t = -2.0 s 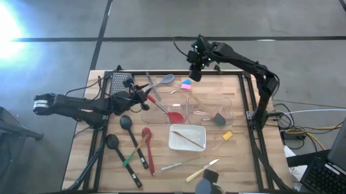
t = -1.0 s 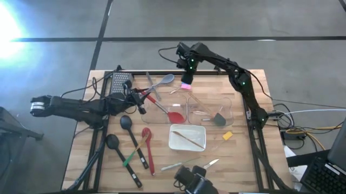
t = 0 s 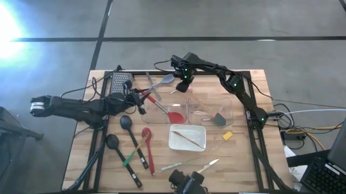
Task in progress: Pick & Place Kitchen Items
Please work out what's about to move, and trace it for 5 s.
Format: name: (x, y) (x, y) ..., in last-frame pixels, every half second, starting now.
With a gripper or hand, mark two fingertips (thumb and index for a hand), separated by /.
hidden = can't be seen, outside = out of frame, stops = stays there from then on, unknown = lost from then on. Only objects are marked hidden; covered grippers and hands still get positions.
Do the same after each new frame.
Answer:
hand on the right: outside outside outside outside (198, 191)/(202, 185) (194, 188)/(198, 181) (191, 185)/(194, 178) outside outside outside outside
robot's right gripper: (184, 90)/(187, 86) (184, 89)/(187, 86) (184, 87)/(186, 83) (184, 88)/(185, 84) (187, 88)/(187, 84) (182, 82)/(182, 80) (180, 81)/(180, 80) (193, 82)/(193, 82) (203, 105)/(203, 105) (206, 123)/(206, 122) (198, 143)/(198, 142)

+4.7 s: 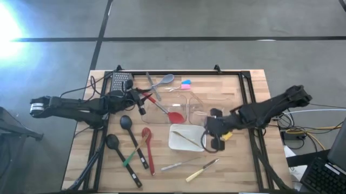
robot's left gripper: (151, 90)/(153, 93) (153, 92)/(154, 95) (154, 96)/(155, 99) (154, 96)/(155, 99) (154, 96)/(155, 99) (154, 96)/(155, 99) (155, 100)/(156, 103) (154, 126)/(154, 129) (163, 146)/(162, 149) (166, 158)/(166, 161) (166, 161)/(166, 166)
robot's right gripper: (205, 134)/(205, 133) (191, 150)/(191, 150) (183, 165)/(183, 164) (177, 171)/(176, 164) (171, 168)/(169, 161) (173, 169)/(172, 163) (176, 161)/(175, 154) (188, 138)/(189, 134) (206, 125)/(207, 122) (207, 123)/(208, 121) (203, 127)/(203, 125)

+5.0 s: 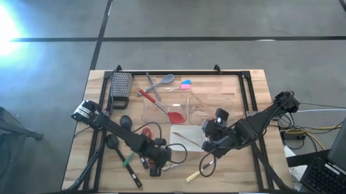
silver table knife: (181, 163) (181, 163) (181, 163) (181, 163) (181, 163) (180, 163) (175, 156) (172, 143) (148, 143) (150, 144) (154, 141)
robot's left gripper: (166, 161)/(166, 166) (168, 163)/(168, 169) (167, 165)/(168, 171) (166, 164)/(167, 169) (164, 162)/(164, 164) (165, 164)/(165, 165) (165, 155)/(165, 156) (164, 143)/(164, 144) (155, 139)/(155, 139) (159, 137)/(159, 137) (167, 132)/(167, 133)
robot's right gripper: (203, 127)/(203, 125) (202, 130)/(203, 128) (201, 131)/(202, 129) (201, 131)/(202, 129) (201, 131)/(202, 129) (201, 131)/(202, 129) (202, 132)/(203, 131) (201, 133)/(201, 132) (176, 142)/(176, 140) (171, 139)/(171, 133) (166, 137)/(167, 130)

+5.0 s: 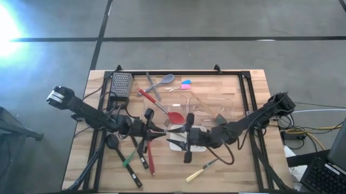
silver table knife: (154, 141) (159, 139) (163, 136) (176, 125) (180, 120) (185, 130) (187, 139) (191, 141) (192, 141) (190, 140) (189, 143)
robot's left gripper: (167, 132)/(167, 133) (167, 134)/(167, 135) (171, 135)/(170, 135) (170, 133)/(168, 141) (160, 130)/(158, 140) (153, 127)/(151, 137) stops
robot's right gripper: (166, 137)/(167, 130) (165, 133)/(166, 126) (165, 131)/(165, 129) (171, 125)/(171, 124) (181, 126)/(181, 125) (190, 134)/(191, 133) (194, 146)/(195, 146) (199, 148)/(199, 147) (199, 147)/(199, 146) (198, 146)/(199, 145) (193, 147)/(195, 144)

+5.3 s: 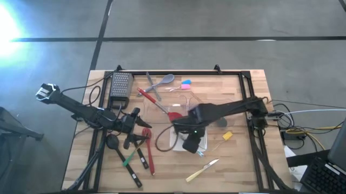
clear plastic container: (211, 112) (211, 112) (211, 112) (211, 112) (211, 112) (211, 112) (213, 112) (217, 112) (219, 111) stops
gray spatula with wooden handle: (210, 110) (210, 110) (210, 110) (210, 110) (210, 110) (210, 110) (212, 110) (216, 110) (218, 109) stops
robot's right gripper: (195, 141)/(196, 139) (209, 139)/(211, 137) (216, 146)/(216, 144) (218, 144)/(220, 143) (220, 142)/(227, 141) (222, 139)/(231, 139) (221, 138)/(229, 139) (222, 142)/(230, 142) (220, 132)/(228, 132) (219, 134)/(226, 134) (223, 137)/(231, 138)

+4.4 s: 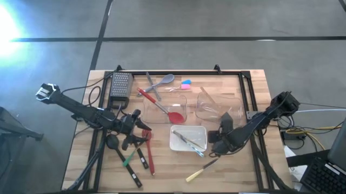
yellow silicone brush: hidden hidden hidden hidden hidden hidden hidden hidden (217, 132) (216, 129) (214, 123)
robot's left gripper: (152, 130)/(149, 140) (152, 131)/(149, 140) (152, 131)/(149, 140) (151, 131)/(148, 141) (151, 131)/(148, 141) (151, 131)/(148, 141) (151, 131)/(148, 141) (151, 132)/(148, 141) (151, 132)/(148, 141) (156, 131)/(153, 140) (179, 124)/(177, 133)
robot's right gripper: (218, 134)/(226, 133) (222, 136)/(230, 137) (225, 142)/(233, 142) (227, 147)/(235, 147) (223, 144)/(231, 144) (223, 145)/(230, 144) (226, 144)/(229, 144) (227, 146)/(227, 146) (220, 139)/(221, 139) (208, 120)/(209, 120) (207, 116)/(208, 115)

